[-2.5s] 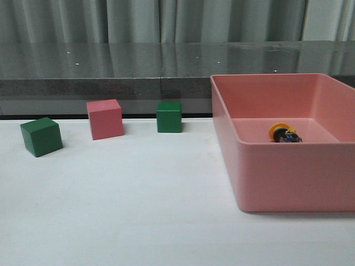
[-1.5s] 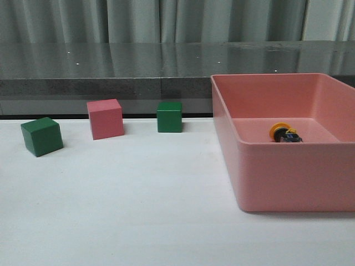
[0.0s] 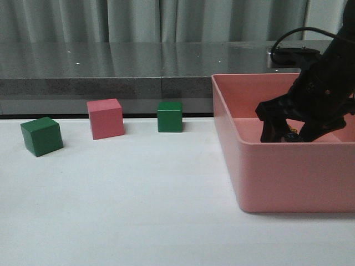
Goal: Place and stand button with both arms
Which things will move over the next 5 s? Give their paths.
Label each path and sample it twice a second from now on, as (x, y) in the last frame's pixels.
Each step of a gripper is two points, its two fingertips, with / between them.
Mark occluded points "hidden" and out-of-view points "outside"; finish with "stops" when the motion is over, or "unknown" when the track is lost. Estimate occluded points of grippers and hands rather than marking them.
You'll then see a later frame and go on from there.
yellow-capped push button: (286, 135) (277, 96) (218, 119) (160, 142) (113, 161) (116, 167) stops
robot's right gripper: (269, 143)/(299, 141) (266, 94)/(281, 93) (141, 66)/(146, 57) (112, 155)/(114, 142) (113, 169)/(116, 153) (107, 121)/(112, 108) outside outside outside stops

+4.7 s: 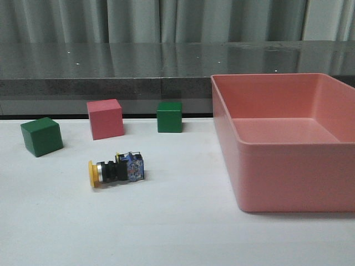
yellow-capped push button: (117, 169) (117, 169) (117, 169) (117, 169) (117, 169) (117, 169) (117, 169) (117, 169) (119, 165) (106, 134) (77, 85)
robot's left gripper: outside outside outside (26, 88)/(50, 103) (94, 91)/(106, 105) (105, 117)/(108, 128) (105, 116)/(109, 128) (109, 151)/(112, 165) (112, 170)/(114, 178) (106, 127)/(106, 136) (61, 71)/(55, 85)

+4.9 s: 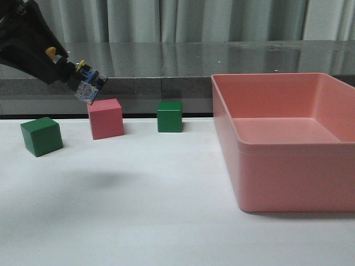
yellow-capped push button: (77, 75) (78, 124) (78, 154) (75, 158) stops
robot's left gripper: (63, 67)/(59, 80) (58, 114)/(48, 130) (78, 140)/(67, 155) (87, 119)/(67, 148) (22, 114)/(11, 133) outside outside stops

